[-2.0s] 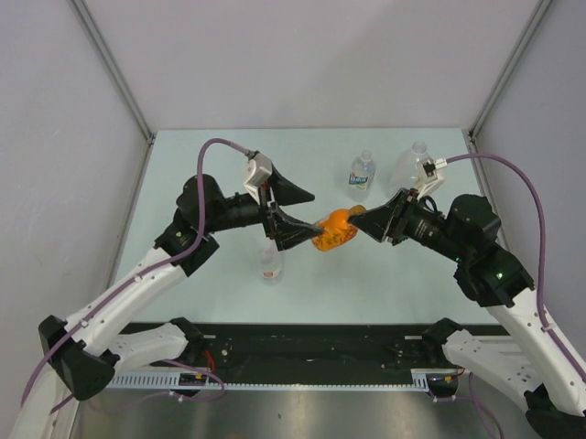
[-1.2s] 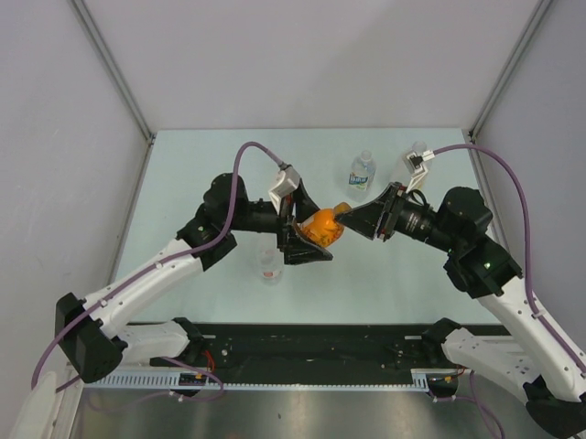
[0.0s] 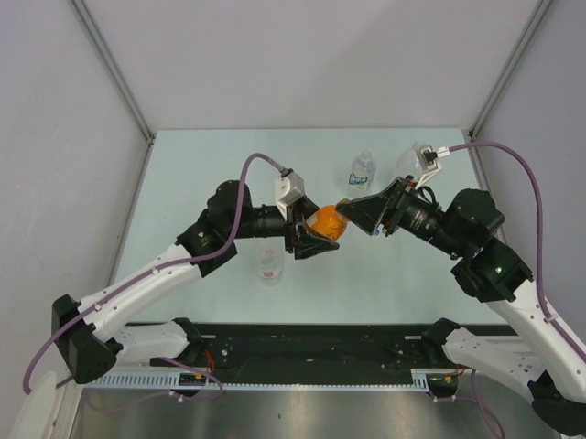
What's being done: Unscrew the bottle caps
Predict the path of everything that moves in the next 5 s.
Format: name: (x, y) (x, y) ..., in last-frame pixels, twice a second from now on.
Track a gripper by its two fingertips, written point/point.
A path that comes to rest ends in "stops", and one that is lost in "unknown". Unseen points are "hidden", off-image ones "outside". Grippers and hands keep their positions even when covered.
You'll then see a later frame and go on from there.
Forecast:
orange juice bottle: (325, 224) (326, 220) (327, 215) (326, 218) (330, 236) (330, 268) (331, 275) (336, 269) (338, 240) (337, 220) (339, 218)
orange bottle cap: (344, 207) (343, 201) (341, 196) (341, 199) (346, 219) (347, 253) (348, 262) (353, 256) (353, 226) (350, 204) (349, 200)
robot's left gripper: (335, 222)/(339, 245) (329, 209)/(344, 233) (324, 207)/(341, 229) (324, 208)/(341, 231) (342, 228)/(346, 255) (350, 273)/(336, 298) (348, 283)/(332, 306) (351, 275)/(338, 299) (347, 237)/(348, 263) (339, 213)/(354, 235) (335, 210)/(352, 231)
robot's right gripper: (338, 205)/(351, 201) (343, 194)/(357, 195) (340, 194)/(350, 195) (340, 195)/(348, 196) (345, 215)/(351, 207) (344, 258)/(342, 240) (347, 271)/(341, 252) (354, 265)/(346, 236) (354, 216)/(366, 190) (353, 192)/(372, 184) (344, 193)/(367, 191)

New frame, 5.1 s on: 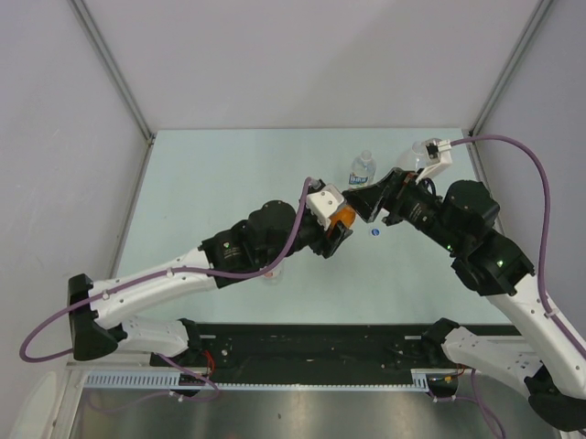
orange juice bottle: (339, 218) (338, 231) (338, 244) (338, 260) (338, 277) (335, 280) (320, 251) (298, 223) (284, 216) stops
orange bottle cap: (349, 198) (352, 213) (355, 228) (357, 245) (358, 264) (367, 259) (382, 226) hidden hidden hidden hidden
robot's left gripper: (334, 210)/(352, 230) (334, 208)/(352, 229) (341, 224)/(351, 249) (356, 275)/(344, 300) (354, 295)/(334, 317) (353, 286)/(335, 308) (334, 256)/(328, 282) (306, 210)/(316, 234) (291, 212)/(304, 234) stops
robot's right gripper: (344, 193)/(366, 191) (346, 193)/(355, 192) (344, 213)/(350, 205) (350, 263)/(347, 246) (354, 286)/(346, 267) (362, 276)/(354, 257) (372, 192)/(380, 182) (359, 226)/(370, 226) (347, 245)/(358, 244) (341, 242)/(352, 242) (337, 240)/(353, 240)

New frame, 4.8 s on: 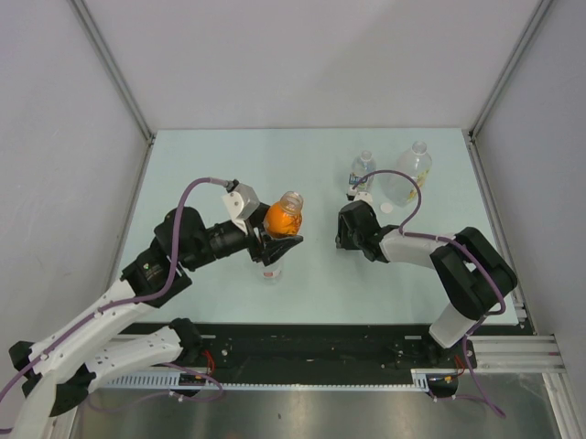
orange juice bottle: (283, 218) (286, 218) (295, 220) (314, 234) (317, 238) (319, 239) (319, 234) (328, 195) (326, 186) (320, 189) (316, 189)
robot's left gripper: (288, 213)/(302, 235) (291, 215)/(304, 236) (295, 213)/(308, 234) (322, 234)/(328, 257) (328, 238)/(332, 261) (327, 239)/(332, 262) (311, 221)/(324, 254) (250, 195)/(281, 218) (226, 202)/(259, 222) (224, 208)/(257, 227) (224, 211)/(257, 229)
robot's right gripper: (339, 239)/(350, 239) (336, 245)/(357, 244) (337, 204)/(362, 202) (338, 228)/(356, 211) (324, 235)/(342, 220) (324, 229)/(330, 224) (324, 226)/(332, 219) (341, 176)/(353, 174) (325, 177)/(337, 176) (317, 183)/(329, 183) (314, 177)/(325, 176)

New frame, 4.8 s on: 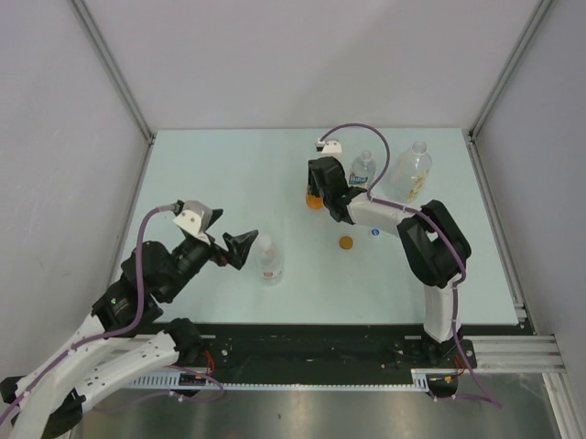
clear bottle with red label and white cap: (269, 260) (269, 260) (269, 260) (269, 260) (269, 260) (269, 260) (269, 260) (277, 253) (299, 233) (312, 238) (309, 244)
robot's left gripper: (224, 210)/(257, 229) (225, 211)/(258, 230) (225, 211)/(258, 229) (227, 212)/(259, 229) (202, 211)/(238, 212) (200, 229)/(231, 224) (201, 233)/(233, 228) (200, 234)/(231, 228) (236, 217)/(261, 228) (285, 217)/(293, 248) (312, 233)/(315, 266)
robot's right gripper: (314, 180)/(325, 180) (313, 175)/(325, 175) (307, 183)/(329, 181) (304, 176)/(329, 174) (277, 214)/(301, 202) (256, 251)/(279, 233) (256, 255)/(278, 239) (259, 247)/(270, 239) (303, 213)/(315, 208) (330, 215)/(340, 212) (326, 220)/(333, 217)

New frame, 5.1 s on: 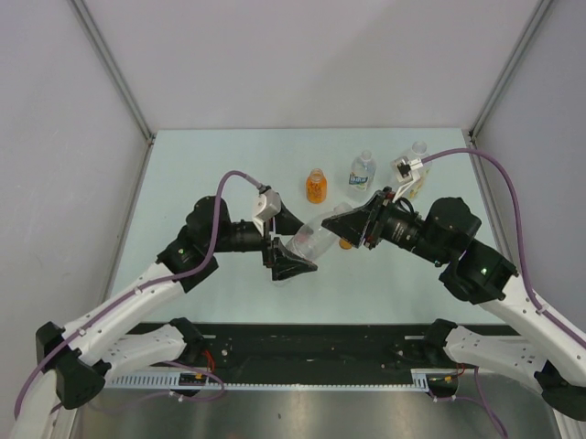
clear bottle with red label and white cap: (309, 244) (308, 244) (309, 237) (309, 232) (308, 228) (308, 228) (308, 228) (310, 237) (312, 271) (312, 299) (311, 303)
robot's left gripper: (313, 233)/(317, 266) (317, 243)/(318, 265) (316, 242)/(318, 257) (314, 232)/(323, 248) (305, 224)/(317, 239) (305, 224)/(317, 239) (305, 225)/(317, 239) (315, 235)/(324, 252) (325, 279)/(319, 299) (324, 309)/(310, 325) (323, 314)/(308, 328)
robot's right gripper: (324, 220)/(331, 217) (324, 221)/(331, 218) (332, 220)/(348, 211) (338, 202)/(356, 200) (339, 196)/(353, 195) (331, 193)/(348, 192) (332, 192)/(338, 191) (330, 200)/(336, 196) (337, 255)/(335, 241) (343, 291)/(336, 277) (343, 298)/(335, 284)

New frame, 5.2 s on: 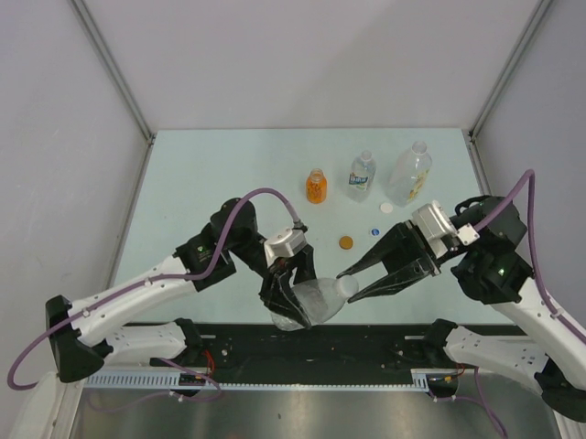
clear bottle with red label and white cap: (311, 302) (322, 277) (317, 246) (313, 217) (315, 219) (316, 220) (318, 222) (318, 228) (321, 267) (321, 305) (321, 310)
robot's left gripper: (326, 309)/(312, 325) (336, 281)/(329, 299) (325, 235)/(327, 254) (312, 220)/(324, 234) (305, 223)/(319, 235) (306, 224)/(320, 237) (307, 226)/(321, 238) (308, 227)/(322, 240) (331, 264)/(331, 283) (332, 310)/(322, 326) (331, 316)/(318, 331)
robot's right gripper: (341, 292)/(334, 278) (332, 292)/(322, 258) (338, 273)/(342, 233) (357, 207)/(379, 190) (338, 190)/(362, 185) (332, 187)/(354, 184) (330, 187)/(346, 184) (332, 189)/(341, 187) (344, 238)/(346, 223) (357, 293)/(349, 275) (361, 305)/(351, 287)

